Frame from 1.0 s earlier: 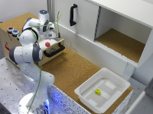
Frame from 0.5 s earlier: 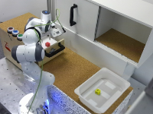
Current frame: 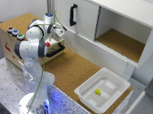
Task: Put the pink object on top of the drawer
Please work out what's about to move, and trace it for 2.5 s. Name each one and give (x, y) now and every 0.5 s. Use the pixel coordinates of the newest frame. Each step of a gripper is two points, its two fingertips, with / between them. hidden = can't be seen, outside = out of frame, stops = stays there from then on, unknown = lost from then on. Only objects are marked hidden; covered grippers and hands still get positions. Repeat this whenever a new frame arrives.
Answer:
pinkish-red cube: (48, 44) (48, 44) (48, 43) (45, 39) hidden hidden
gripper: (50, 38)/(46, 42) (51, 39)/(47, 44) (49, 40)/(48, 42) (47, 36)/(46, 37) (39, 28)/(37, 30) (33, 27)/(32, 29)

